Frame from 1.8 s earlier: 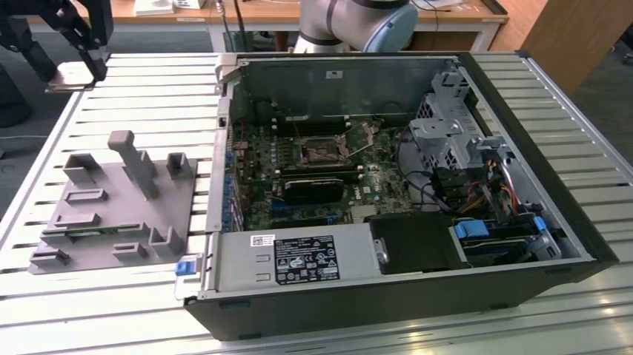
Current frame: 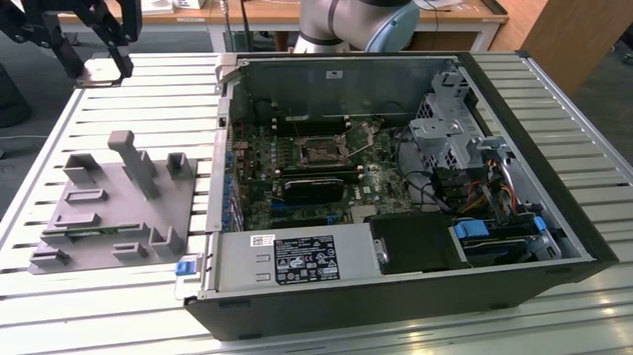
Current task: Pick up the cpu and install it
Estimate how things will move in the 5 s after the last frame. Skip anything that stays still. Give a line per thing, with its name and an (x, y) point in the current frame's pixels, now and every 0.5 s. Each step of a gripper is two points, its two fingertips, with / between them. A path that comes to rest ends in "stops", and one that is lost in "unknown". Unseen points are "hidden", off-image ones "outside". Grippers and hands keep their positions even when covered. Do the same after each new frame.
square silver CPU: (100, 72) (106, 72) (113, 72) (119, 71) (125, 71) (130, 71) (136, 71) (141, 71) (147, 71) (153, 71) (160, 71)
gripper: (131, 85)/(89, 86) (138, 84)/(95, 86) (143, 84)/(101, 85) (149, 84)/(107, 85) (155, 84)/(113, 85) (160, 83)/(118, 85) (165, 83)/(124, 85) (170, 83)/(129, 84) (175, 83)/(134, 84) (181, 83)/(140, 84) (187, 83)/(146, 84)

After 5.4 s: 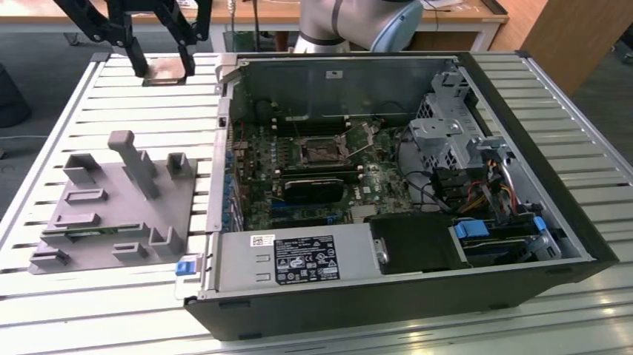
square silver CPU: (165, 70) (174, 70) (182, 70) (191, 70) (199, 70) (210, 70) (222, 69) (231, 69) (241, 68) (249, 68) (258, 68)
gripper: (193, 82)/(152, 84) (200, 82)/(160, 83) (209, 82)/(168, 83) (216, 81)/(176, 83) (226, 81)/(186, 82) (237, 81)/(197, 82) (247, 80)/(208, 81) (256, 80)/(218, 81) (265, 80)/(226, 81) (272, 79)/(234, 80) (281, 79)/(243, 80)

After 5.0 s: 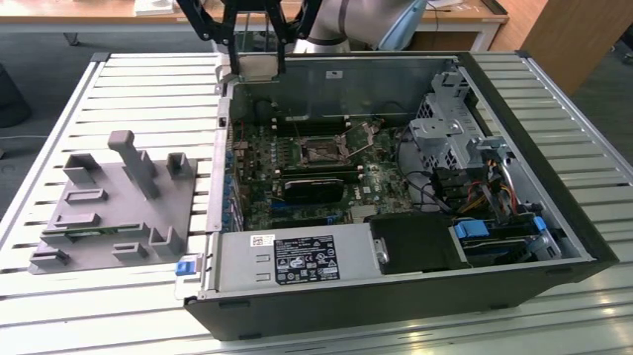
square silver CPU: (258, 68) (269, 67) (279, 67) (289, 66) (300, 65) (308, 61) (316, 56) (325, 53) (335, 53) (343, 53) (346, 52)
gripper: (281, 79)/(243, 80) (288, 79)/(250, 80) (296, 78)/(258, 79) (309, 77)/(272, 78) (320, 74)/(283, 75) (329, 69)/(293, 70) (334, 64)/(300, 65) (343, 62)/(308, 63) (353, 62)/(320, 63) (358, 62)/(325, 63) (361, 61)/(329, 62)

